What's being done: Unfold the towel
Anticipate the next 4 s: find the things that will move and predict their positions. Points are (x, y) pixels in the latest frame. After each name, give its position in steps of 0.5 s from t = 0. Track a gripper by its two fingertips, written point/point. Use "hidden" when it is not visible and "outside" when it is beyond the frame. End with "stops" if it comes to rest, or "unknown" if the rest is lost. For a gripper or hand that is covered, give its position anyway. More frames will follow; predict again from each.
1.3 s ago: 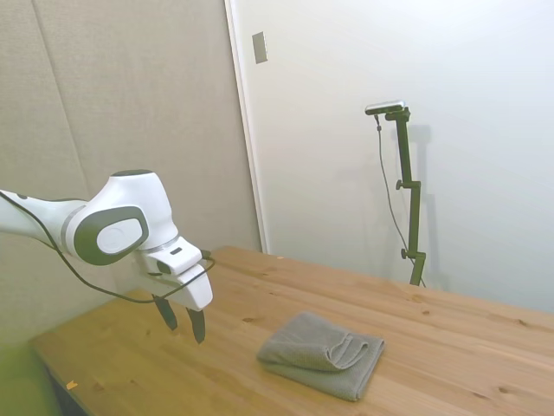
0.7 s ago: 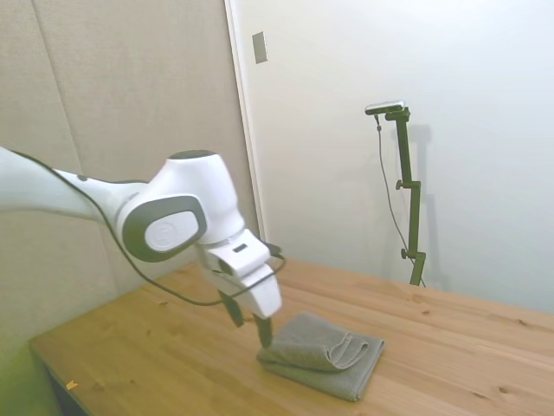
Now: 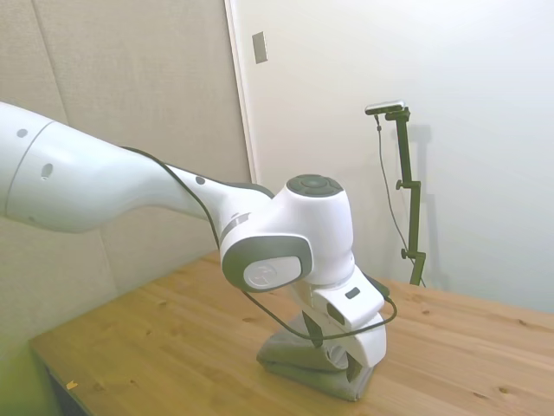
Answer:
grey towel: (322, 355) (322, 355) (322, 355) (322, 355) (321, 354) (310, 343) (288, 337) (283, 341) (283, 341)
gripper: (352, 377)/(321, 346) (344, 374)/(313, 345) (337, 370)/(311, 346) (330, 366)/(314, 351) (321, 346)/(320, 345) (276, 279)/(276, 279) (223, 280)/(223, 280) (209, 298)/(205, 296) (233, 304)/(218, 297)

